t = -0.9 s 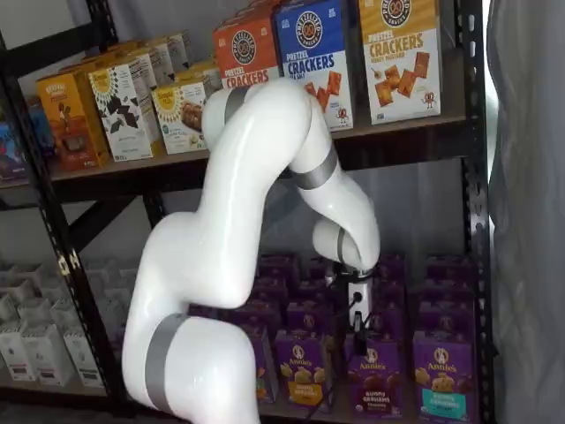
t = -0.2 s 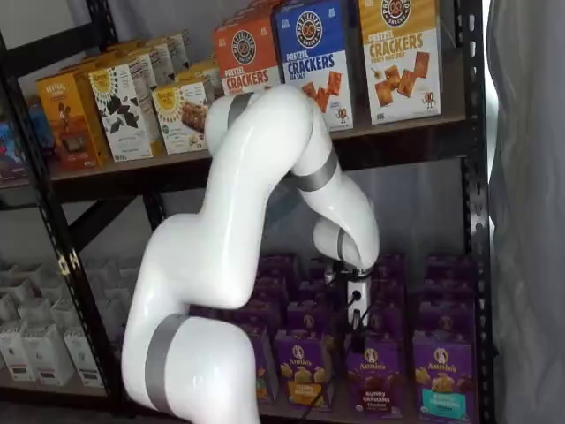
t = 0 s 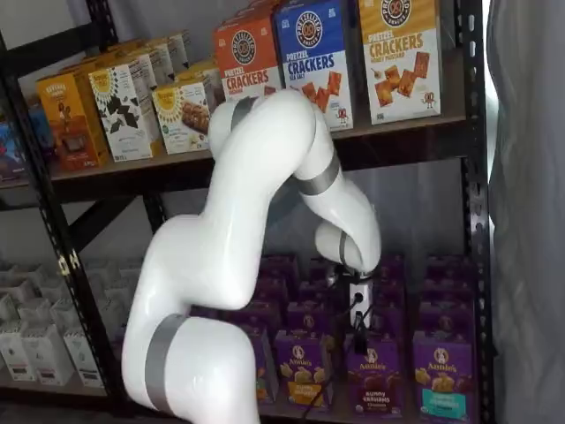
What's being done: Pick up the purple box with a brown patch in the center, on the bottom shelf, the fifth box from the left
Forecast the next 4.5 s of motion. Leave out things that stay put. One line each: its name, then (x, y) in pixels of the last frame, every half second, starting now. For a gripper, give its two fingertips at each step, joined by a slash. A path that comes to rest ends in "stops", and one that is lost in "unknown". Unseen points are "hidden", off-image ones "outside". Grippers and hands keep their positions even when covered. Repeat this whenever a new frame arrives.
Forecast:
purple chocolate Bunny Grahams box: (374, 376) (374, 376) (374, 376) (374, 376) (374, 376) (375, 376) (375, 375) (374, 375) (367, 380) (358, 390)
gripper: (361, 350)/(364, 321) (365, 354)/(368, 326) (368, 362)/(371, 334) (368, 364)/(371, 339) (369, 363)/(371, 342) (369, 360)/(370, 344) (369, 359)/(370, 347) (369, 358)/(370, 348) (362, 363)/(363, 353) (351, 372)/(352, 361)

